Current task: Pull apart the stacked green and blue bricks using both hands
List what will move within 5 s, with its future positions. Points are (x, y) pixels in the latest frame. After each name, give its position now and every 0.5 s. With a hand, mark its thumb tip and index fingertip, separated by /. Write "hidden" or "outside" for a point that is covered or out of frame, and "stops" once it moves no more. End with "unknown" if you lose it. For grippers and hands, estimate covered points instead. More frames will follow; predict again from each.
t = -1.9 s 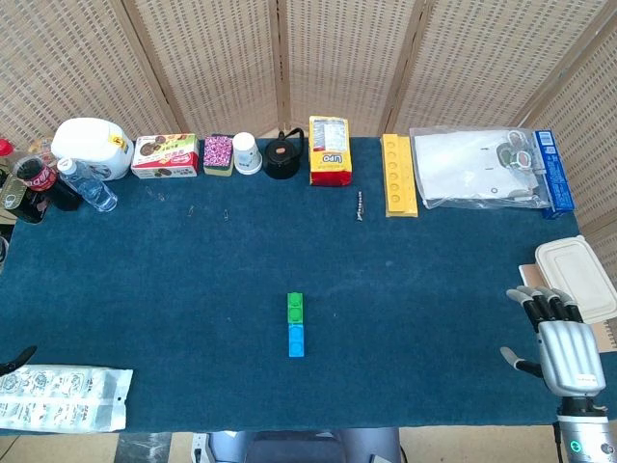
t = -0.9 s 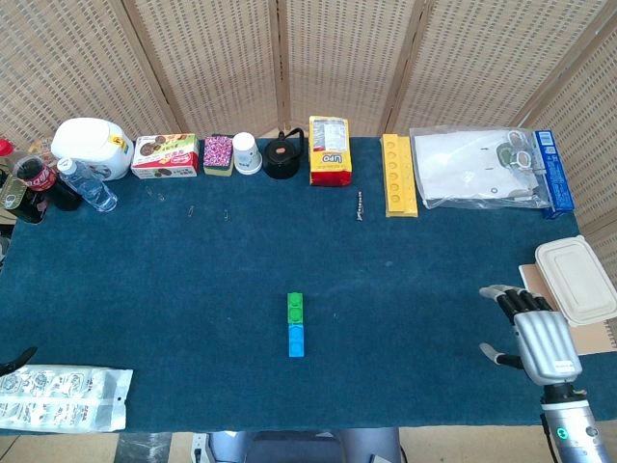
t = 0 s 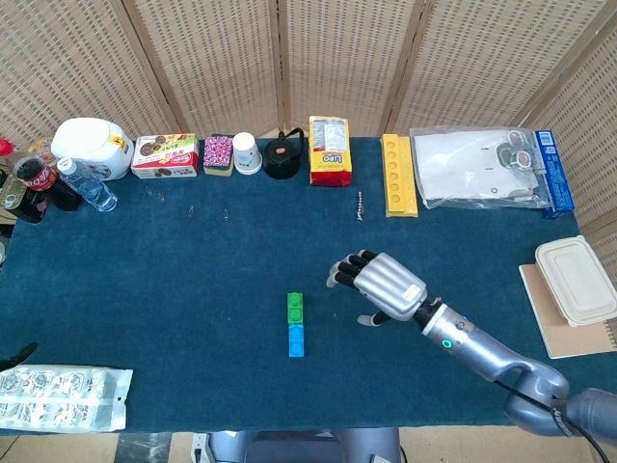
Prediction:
green brick: (295, 308) (295, 308) (295, 308) (295, 308) hidden hidden (289, 308) (308, 297) (351, 288) (362, 286) (360, 281)
long blue brick: (296, 327) (296, 327) (296, 327) (296, 327) (296, 327) (290, 327) (283, 324) (293, 309) (329, 291) (336, 281) (340, 268)
left robot hand: (36, 344)/(0, 274) (35, 345)/(0, 275) (30, 348)/(0, 277) (28, 351)/(0, 280) (26, 352)/(0, 281) (24, 353)/(0, 282) (30, 352)/(2, 281) (79, 349)/(62, 276) (157, 336)/(165, 270) (208, 311)/(213, 263) (237, 292)/(239, 247)
right robot hand: (359, 319)/(329, 285) (330, 322)/(293, 296) (313, 316)/(276, 305) (307, 314)/(269, 309) (303, 314)/(265, 313) (301, 316)/(272, 313) (299, 317)/(274, 308) (312, 309)/(294, 288) (340, 303)/(344, 277) (352, 299)/(363, 273) (348, 288)/(362, 261)

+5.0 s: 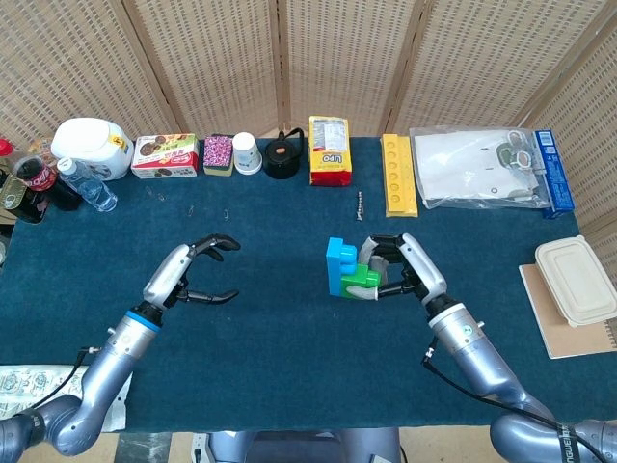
green brick: (360, 281) (355, 284) (349, 287) (346, 288) (344, 290) (344, 289) (348, 289) (360, 287) (375, 299) (385, 307) (384, 311)
long blue brick: (340, 268) (336, 272) (330, 276) (325, 278) (324, 279) (323, 276) (322, 274) (297, 268) (243, 280) (188, 295) (198, 293)
left robot hand: (237, 292)/(239, 247) (270, 300)/(281, 254) (297, 302)/(314, 258) (308, 304)/(326, 258) (318, 300)/(337, 258) (318, 298)/(338, 258) (312, 291)/(330, 252) (286, 286)/(305, 246) (229, 292)/(241, 248) (181, 302)/(186, 257) (193, 300)/(198, 256)
right robot hand: (348, 288)/(362, 261) (342, 293)/(356, 266) (337, 297)/(351, 270) (334, 300)/(348, 273) (332, 302)/(346, 275) (332, 301)/(346, 273) (336, 298)/(349, 269) (349, 298)/(360, 270) (369, 310)/(371, 285) (387, 319)/(377, 294) (400, 316)/(380, 281)

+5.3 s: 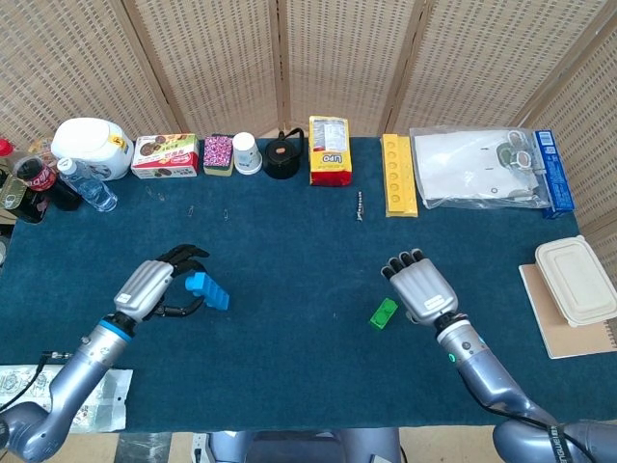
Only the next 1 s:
long blue brick: (207, 290) (223, 284) (212, 273)
left robot hand: (202, 298)/(208, 255) (230, 300)/(241, 233) (183, 290)/(182, 220)
right robot hand: (408, 314)/(383, 273) (412, 301)/(393, 258) (426, 286)/(415, 243)

